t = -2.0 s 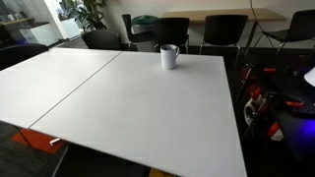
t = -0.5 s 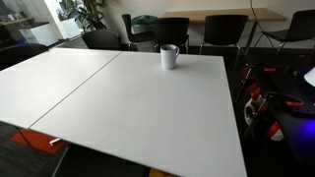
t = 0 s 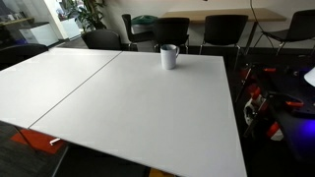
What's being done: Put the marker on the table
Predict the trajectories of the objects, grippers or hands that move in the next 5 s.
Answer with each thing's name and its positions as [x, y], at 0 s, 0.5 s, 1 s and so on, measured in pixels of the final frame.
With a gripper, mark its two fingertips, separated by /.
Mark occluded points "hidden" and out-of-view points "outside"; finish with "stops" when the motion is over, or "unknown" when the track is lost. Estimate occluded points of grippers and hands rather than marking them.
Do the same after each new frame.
gripper: outside [202, 6]/[195, 9] [193, 14]/[186, 18] [187, 26]/[181, 32] [188, 27]/[181, 33] [183, 32]/[176, 38] [177, 38]/[171, 43] [172, 43]/[169, 45] [171, 44]/[167, 47] [169, 46]/[165, 49] [168, 46]/[164, 49]

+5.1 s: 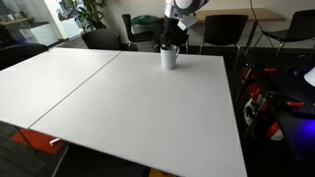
green and white marker: [169, 56] [168, 56] [168, 56] [168, 56] [167, 51] [166, 44] [166, 37] [162, 38] [158, 43] [156, 53] [156, 65]
gripper: [169, 46]/[164, 50] [169, 47]/[164, 50] [167, 48]/[164, 50] [166, 49]/[164, 50] [168, 48]/[166, 49] [170, 40]/[168, 42] [166, 28]/[165, 29] [157, 21]/[156, 22] [152, 32]/[150, 33] [156, 42]/[154, 43] [153, 56]/[152, 58]

